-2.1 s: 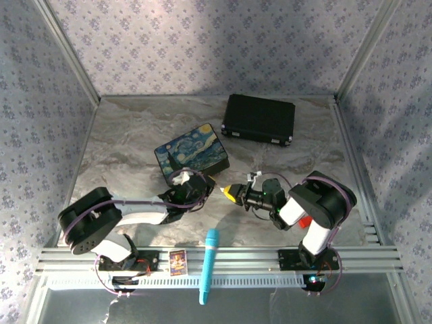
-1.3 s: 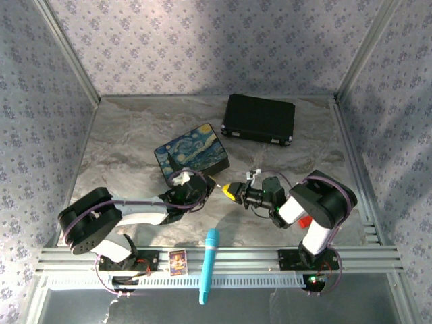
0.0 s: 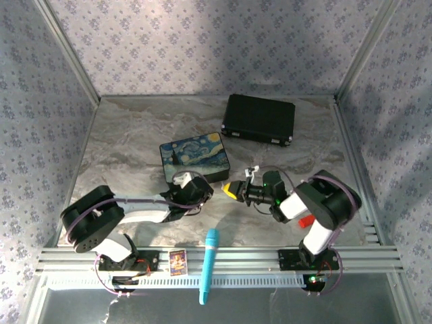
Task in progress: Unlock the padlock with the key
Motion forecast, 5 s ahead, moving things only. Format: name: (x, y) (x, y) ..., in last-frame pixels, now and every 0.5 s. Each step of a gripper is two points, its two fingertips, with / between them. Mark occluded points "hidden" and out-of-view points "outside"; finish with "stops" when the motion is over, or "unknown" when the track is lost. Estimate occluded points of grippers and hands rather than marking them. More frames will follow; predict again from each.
small silver key: (223, 187) (218, 193) (218, 195) (217, 197) (217, 198) (217, 197) (217, 195) (217, 194) stops
robot's left gripper: (207, 191)/(209, 189) (208, 188)/(210, 186) (206, 188)/(207, 186) (203, 192)/(205, 189) (205, 190)/(206, 188) (206, 189)/(207, 188) (210, 186)/(210, 185) (210, 186)/(211, 184) (210, 186)/(211, 184) (213, 184)/(213, 183) (214, 184)/(214, 183)
robot's right gripper: (224, 188)/(224, 188) (219, 195)/(220, 195) (216, 192)/(216, 192) (216, 203)/(216, 203) (219, 202)/(219, 202) (216, 198)/(216, 198) (217, 197)/(217, 197) (219, 195)/(219, 195) (219, 196)/(219, 196) (220, 194)/(220, 194) (223, 191)/(223, 191)

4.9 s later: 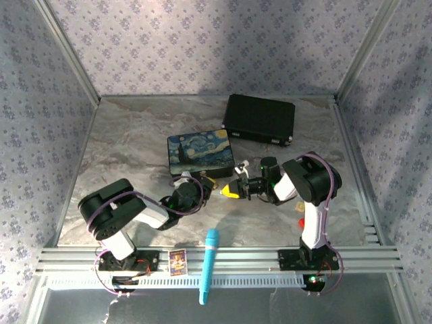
robot's left gripper: (214, 184)/(214, 182) (213, 185)/(214, 183) (212, 185)/(212, 183) (211, 185)/(212, 184) (212, 185)/(212, 184) (212, 186)/(213, 184) (214, 188)/(215, 186) (212, 186)/(213, 184) (205, 190)/(208, 186) (195, 192)/(200, 186) (194, 193)/(199, 188)
robot's right gripper: (223, 191)/(223, 191) (222, 192)/(222, 192) (219, 192)/(219, 193) (217, 194)/(217, 194) (218, 194)/(218, 194) (220, 193)/(220, 193) (221, 191)/(221, 191) (225, 194)/(225, 194) (219, 197)/(229, 198) (219, 200)/(229, 197) (227, 197)/(227, 197)

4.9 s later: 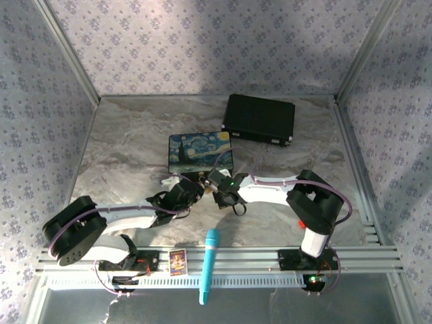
small silver key: hidden (223, 196) hidden hidden hidden hidden (226, 191) (224, 190) (222, 183) (217, 175) (212, 167)
robot's left gripper: (194, 194)/(200, 188) (195, 190)/(201, 186) (198, 187)/(204, 183) (197, 189)/(204, 185) (198, 191)/(205, 186) (202, 189)/(208, 185) (216, 185)/(222, 181) (220, 183)/(221, 182) (213, 178)/(213, 178) (211, 162)/(211, 162) (209, 160)/(209, 160)
robot's right gripper: (225, 198)/(228, 197) (237, 198)/(237, 198) (221, 194)/(233, 191) (222, 194)/(232, 191) (230, 195)/(232, 194) (238, 195)/(238, 195) (229, 193)/(229, 193) (226, 191)/(226, 191) (226, 183)/(241, 184) (218, 165)/(220, 168) (214, 163)/(214, 164)

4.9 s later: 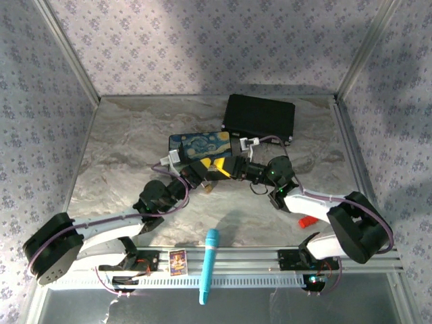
small silver key: (213, 167) (211, 169) (215, 170) (226, 181) (229, 189) (227, 189) (224, 188) (220, 189) (217, 191) (216, 190) (215, 178)
robot's left gripper: (209, 160)/(209, 160) (209, 160)/(209, 160) (203, 166)/(208, 160) (191, 185)/(204, 178) (196, 185)/(207, 180) (205, 180)/(211, 175) (217, 182)/(221, 176) (223, 181)/(224, 177) (224, 182)/(225, 178) (222, 181)/(222, 181) (213, 170)/(213, 170)
robot's right gripper: (215, 162)/(214, 163) (212, 167)/(212, 167) (219, 168)/(219, 168) (230, 181)/(230, 181) (231, 188)/(231, 188) (230, 189)/(230, 189) (227, 185)/(227, 185) (223, 186)/(223, 186) (224, 184)/(224, 184) (221, 191)/(224, 183) (224, 172)/(235, 169)

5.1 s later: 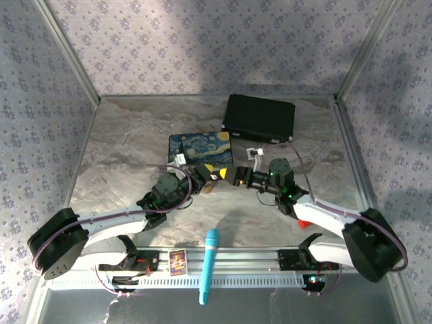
small silver key: (215, 176) (213, 174) (211, 172) (210, 172) (213, 176) (219, 182) (226, 188) (226, 190) (224, 192) (223, 192) (218, 190)
robot's left gripper: (212, 167)/(212, 167) (209, 160)/(209, 160) (210, 161)/(210, 161) (209, 162)/(209, 162) (209, 162)/(209, 162) (193, 179)/(203, 171) (195, 190)/(207, 186) (199, 186)/(208, 182) (208, 182)/(210, 181) (208, 184)/(209, 183) (208, 179)/(209, 178)
robot's right gripper: (221, 171)/(229, 172) (216, 167)/(216, 169) (212, 169)/(213, 170) (210, 169)/(210, 171) (211, 172)/(211, 172) (225, 178)/(225, 178) (228, 188)/(228, 188) (230, 189)/(230, 189) (231, 192)/(231, 192) (224, 192)/(224, 192) (220, 190)/(221, 190)

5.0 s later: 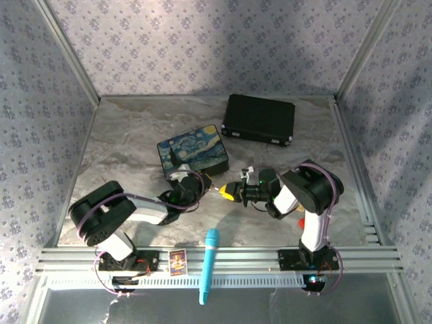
Starry Night tin box: (193, 156) (192, 154) (192, 153) (189, 152) (188, 152) (189, 153) (188, 153) (185, 153) (181, 152) stops
brass padlock: (207, 182) (206, 181) (206, 180) (205, 178) (205, 177) (206, 178) (207, 178) (204, 177) (202, 175) stops
small silver key: (218, 190) (216, 188) (215, 186) (213, 185) (213, 184) (213, 186) (212, 186) (210, 185) (208, 182) stops
robot's left gripper: (208, 179)/(209, 178) (208, 179)/(209, 178) (208, 177)/(209, 176) (206, 176)/(207, 175) (206, 176)/(207, 175) (207, 178)/(208, 176) (207, 179)/(209, 177) (206, 178)/(207, 176) (203, 176)/(204, 174) (205, 171)/(206, 169) (208, 174)/(209, 172)
robot's right gripper: (220, 190)/(221, 191) (218, 190)/(218, 190) (217, 188)/(217, 188) (215, 186)/(215, 186) (214, 185)/(214, 185) (215, 186)/(215, 186) (214, 186)/(214, 187) (212, 186)/(212, 186) (210, 183)/(210, 183) (209, 176)/(209, 177) (213, 179)/(214, 184)

